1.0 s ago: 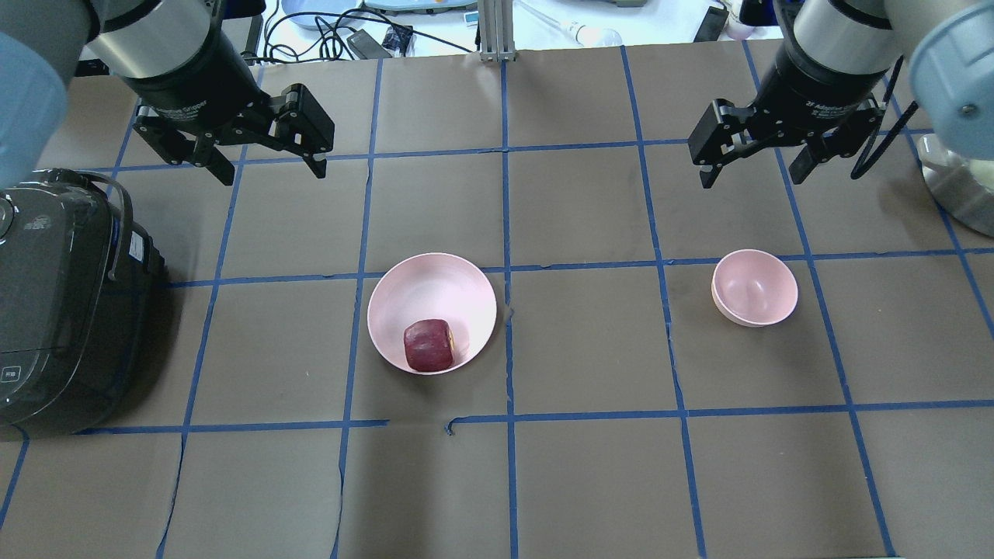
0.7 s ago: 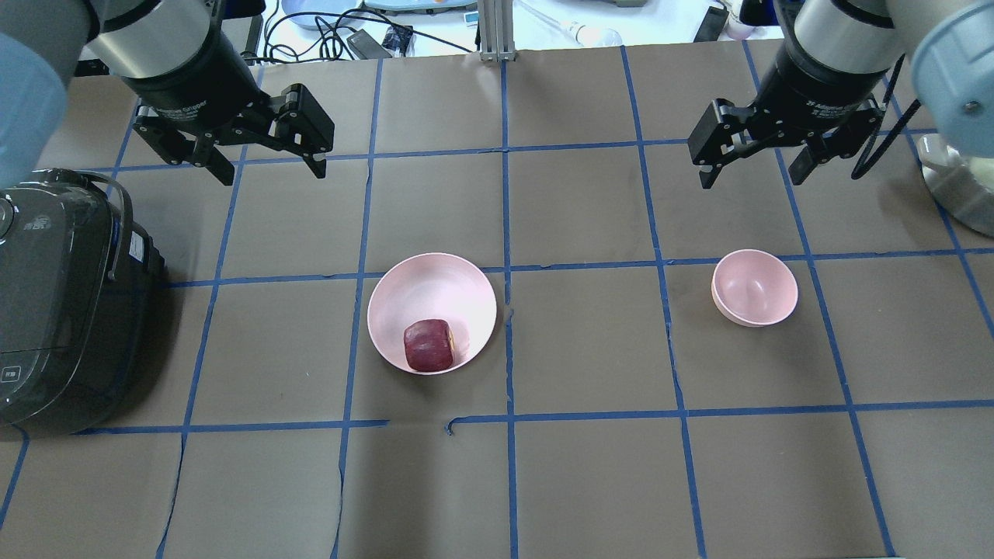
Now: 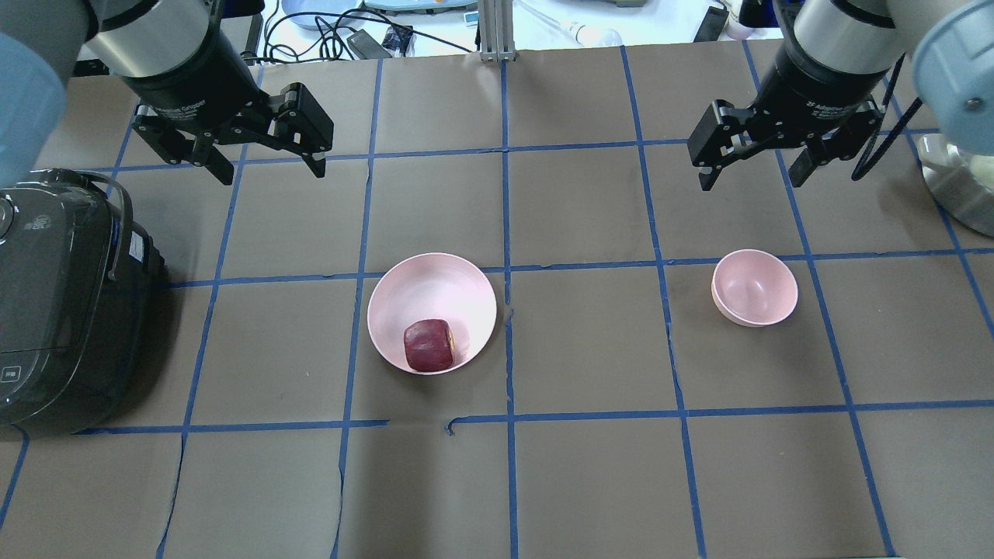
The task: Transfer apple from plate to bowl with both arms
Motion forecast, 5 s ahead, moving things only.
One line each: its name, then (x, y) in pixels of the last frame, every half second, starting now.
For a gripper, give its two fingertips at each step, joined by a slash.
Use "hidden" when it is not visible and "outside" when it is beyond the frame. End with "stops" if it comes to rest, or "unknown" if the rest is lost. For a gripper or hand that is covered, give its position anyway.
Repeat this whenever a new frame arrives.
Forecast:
small pink bowl: (755, 287) (755, 287) (755, 287) (755, 287) (755, 287) (755, 287) (755, 287) (755, 287) (749, 283) (739, 276) (711, 256)
robot's left gripper: (234, 178)/(319, 170) (235, 178)/(319, 171) (236, 179)/(320, 171) (236, 178)/(320, 171) (235, 178)/(319, 171) (226, 175)/(309, 169) (232, 183)/(313, 177) (314, 239)/(381, 231) (384, 287)/(443, 279) (394, 317)/(451, 312) (397, 343)/(453, 338)
robot's right gripper: (706, 183)/(788, 181) (709, 183)/(791, 180) (699, 187)/(783, 188) (693, 190)/(777, 191) (696, 189)/(779, 191) (750, 187)/(828, 193) (781, 226)/(846, 230) (748, 276)/(804, 278) (744, 292)/(787, 294) (764, 286)/(771, 286) (740, 266)/(745, 267)

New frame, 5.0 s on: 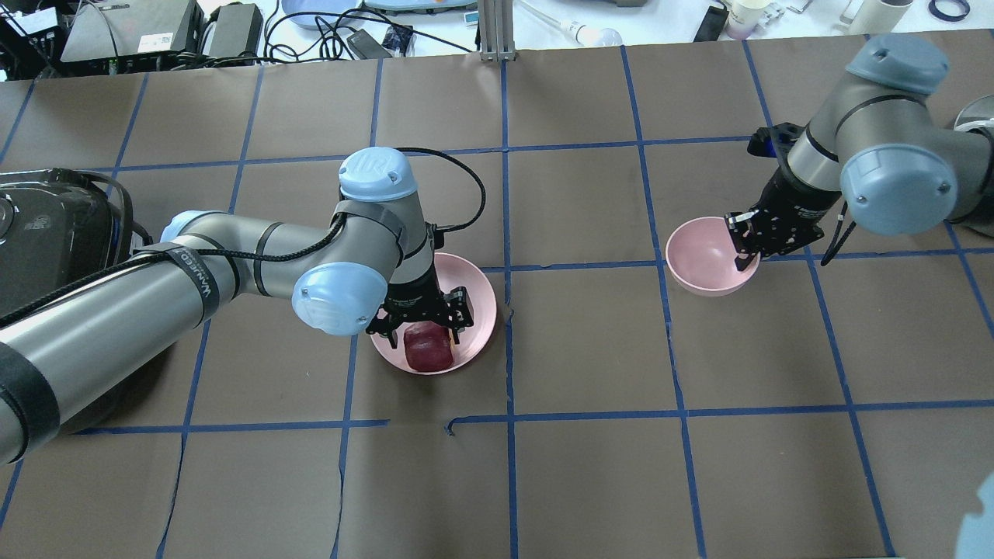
red apple: (429, 345) (427, 343) (443, 319) (461, 290) (486, 274) (530, 288) (574, 302) (586, 308) (581, 315) stops
small pink bowl: (711, 256) (616, 277) (598, 291) (594, 305) (590, 315) stops
robot's left gripper: (397, 343)/(453, 338) (404, 345)/(450, 342) (404, 312)/(449, 308) (420, 286)/(464, 274) (476, 283)/(514, 257) (554, 301)/(588, 271) (567, 318)/(601, 289) (562, 323)/(596, 295) (541, 310)/(590, 277) (486, 253)/(544, 222) (370, 198)/(445, 187)
robot's right gripper: (740, 266)/(745, 267) (644, 280)/(649, 281) (612, 320)/(617, 320) (602, 302)/(638, 303) (652, 242)/(714, 241) (722, 204)/(793, 203) (728, 196)/(801, 196) (732, 192)/(806, 192) (737, 181)/(813, 182) (742, 172)/(822, 172) (714, 174)/(796, 171)

